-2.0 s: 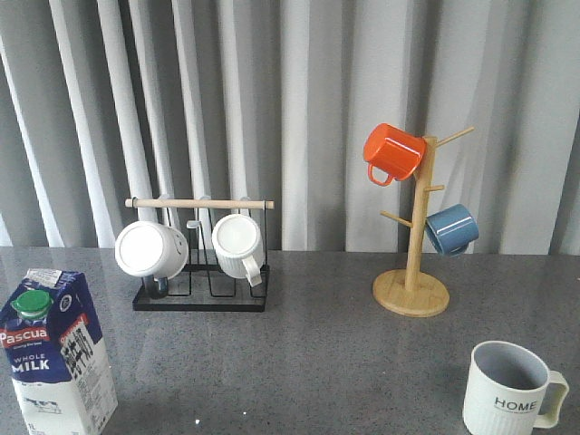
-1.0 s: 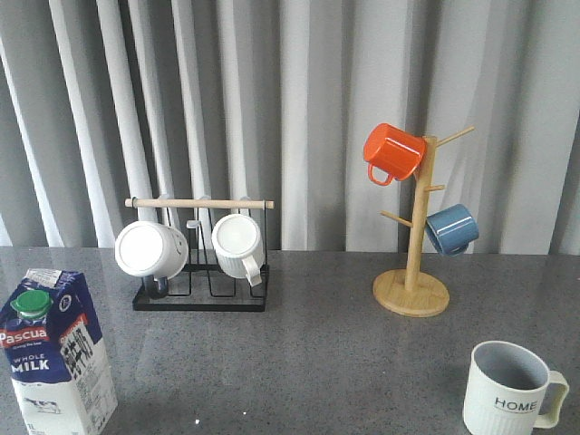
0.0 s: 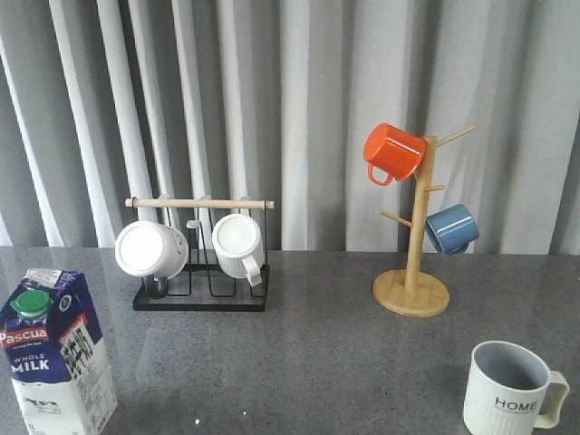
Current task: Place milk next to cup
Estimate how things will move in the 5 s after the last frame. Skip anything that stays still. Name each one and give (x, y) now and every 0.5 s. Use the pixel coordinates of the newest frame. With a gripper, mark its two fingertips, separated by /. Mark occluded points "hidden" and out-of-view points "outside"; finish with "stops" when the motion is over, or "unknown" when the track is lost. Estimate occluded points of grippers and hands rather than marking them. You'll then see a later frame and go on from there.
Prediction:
white HOME mug: (512, 390) (512, 390) (512, 390) (512, 390) (512, 390) (512, 390) (512, 390) (512, 390) (512, 390) (526, 392) (517, 385)
robot's left gripper: outside outside outside/(3, 390) stops
robot's right gripper: outside outside outside outside outside outside outside outside (578, 412)/outside outside outside

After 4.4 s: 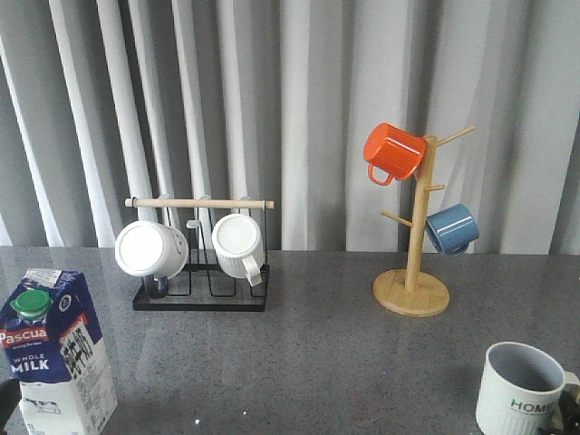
white HOME mug: (525, 391) (529, 393) (472, 355) (390, 370) (340, 382) (333, 384) stops
robot's right gripper: outside outside (534, 364)/(536, 364) (436, 369)/(438, 369) (388, 384)/(390, 384) (385, 387)/(392, 386) (378, 385)/(402, 380) (413, 403)/(439, 395) (483, 349)/(511, 341) outside outside

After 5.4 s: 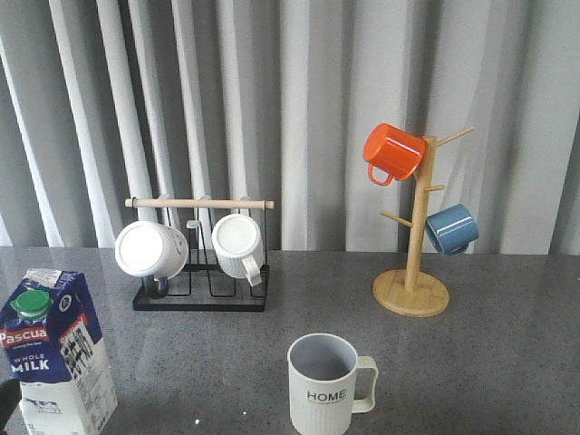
blue and white milk carton: (58, 356) (58, 356) (58, 356) (58, 356) (58, 356) (58, 356) (55, 355) (49, 353) (47, 351) (79, 290) (185, 292)
robot's left gripper: outside/(3, 390) outside outside/(20, 354) outside/(58, 336) outside/(56, 303) (7, 307)/(71, 310) (20, 319)/(74, 321) (30, 317)/(63, 318) (27, 314)/(59, 314) (59, 245)/(91, 246) (168, 254)/(198, 255)

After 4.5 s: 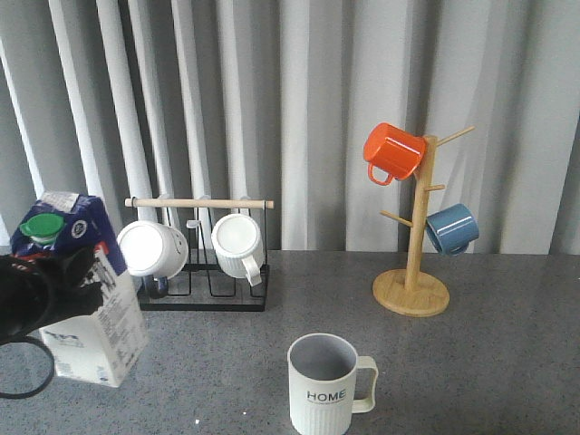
blue and white milk carton: (80, 289) (185, 293) (206, 311) (222, 327) (231, 339) (242, 345) (241, 351) stops
robot's left gripper: (62, 244)/(94, 244) (168, 254)/(198, 256) (196, 264)/(229, 264) (201, 299)/(233, 295) (213, 307)/(245, 303) (224, 309)/(256, 307) (223, 317)/(255, 314) (225, 317)/(257, 315) (223, 319)/(255, 317) (225, 318)/(257, 317) (212, 333)/(274, 331)

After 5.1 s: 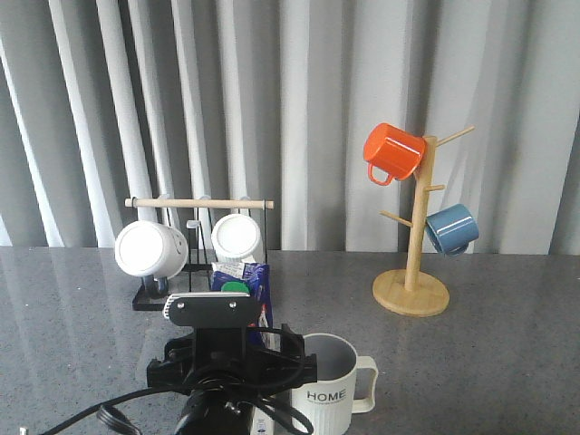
robot's left gripper: (213, 334)/(275, 332) (208, 279)/(274, 280) (114, 155)/(139, 155) (43, 141)/(43, 141) (153, 108)/(153, 108) outside outside outside outside stops

